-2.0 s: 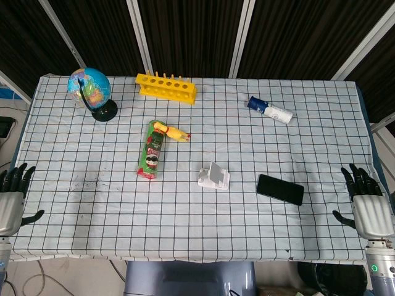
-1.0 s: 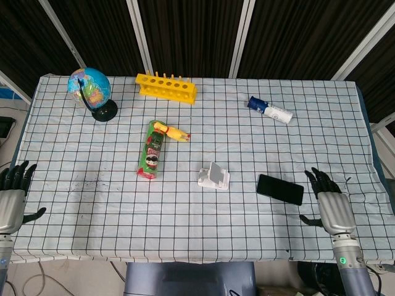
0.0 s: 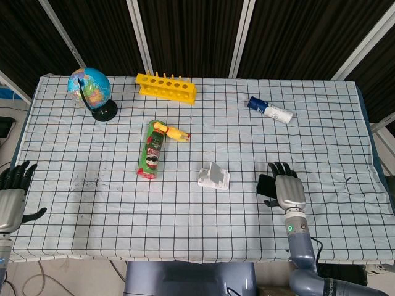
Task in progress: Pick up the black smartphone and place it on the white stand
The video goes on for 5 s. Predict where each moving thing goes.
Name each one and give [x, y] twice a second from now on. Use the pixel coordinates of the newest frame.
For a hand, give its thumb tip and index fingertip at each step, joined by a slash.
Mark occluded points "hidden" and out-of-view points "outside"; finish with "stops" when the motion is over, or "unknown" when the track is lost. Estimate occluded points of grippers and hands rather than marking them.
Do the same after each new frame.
black smartphone: [280, 190] [280, 190] [280, 190] [280, 190] [280, 190] [280, 190] [280, 190] [280, 190] [274, 186] [256, 175] [237, 168]
right robot hand: [265, 201]/[268, 163] [267, 201]/[271, 166] [270, 202]/[275, 169] [272, 201]/[276, 171] [272, 200]/[276, 172] [272, 200]/[276, 174] [272, 200]/[277, 179] [272, 200]/[277, 179] [268, 195]/[273, 173] [248, 184]/[254, 164] [232, 177]/[235, 160]

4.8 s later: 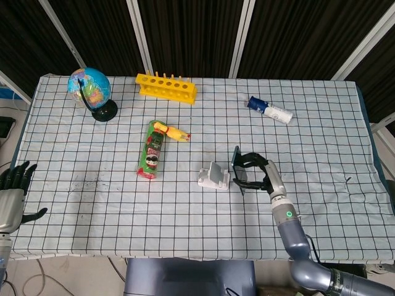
black smartphone: [239, 170] [234, 164] [227, 165] [224, 165] [223, 165] [222, 165] stops
right robot hand: [234, 179]/[236, 162] [229, 174]/[234, 156] [224, 175]/[230, 158] [221, 175]/[227, 158] [219, 175]/[226, 158] [218, 174]/[225, 158] [218, 175]/[224, 158] [217, 176]/[223, 157] stops

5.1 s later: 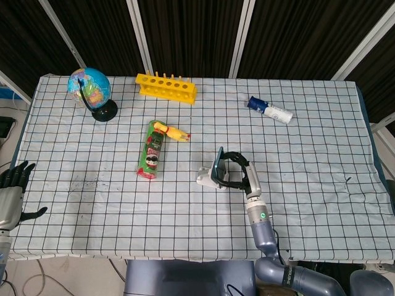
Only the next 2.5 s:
right robot hand: [214, 177]/[221, 157] [212, 177]/[219, 158] [213, 178]/[221, 153] [214, 179]/[230, 146] [223, 183]/[243, 146] [242, 189]/[262, 149]

